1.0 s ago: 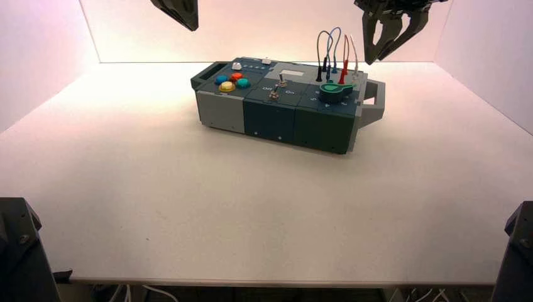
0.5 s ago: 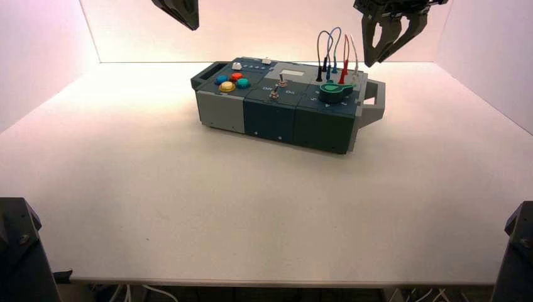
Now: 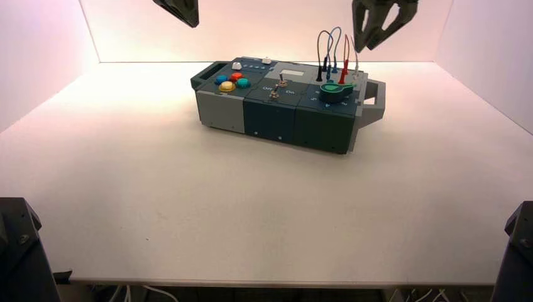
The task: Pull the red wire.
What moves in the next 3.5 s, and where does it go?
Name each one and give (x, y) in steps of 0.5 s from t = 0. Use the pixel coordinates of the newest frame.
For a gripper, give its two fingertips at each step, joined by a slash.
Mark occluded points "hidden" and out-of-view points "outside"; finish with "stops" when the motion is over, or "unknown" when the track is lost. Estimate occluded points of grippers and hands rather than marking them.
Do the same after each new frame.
left gripper: (192, 28)/(197, 26) (206, 19)/(211, 18) (212, 11)/(217, 8) (223, 9)/(228, 7) (222, 10)/(227, 8) (222, 10)/(227, 8) (222, 11)/(227, 8) (223, 18)/(228, 15)
right gripper: (357, 53)/(370, 49) (343, 62)/(356, 61) (338, 72)/(350, 71) (337, 73)/(349, 72) (338, 76)/(347, 75) (339, 80)/(344, 77) (341, 76)/(347, 73) (341, 71)/(347, 68)

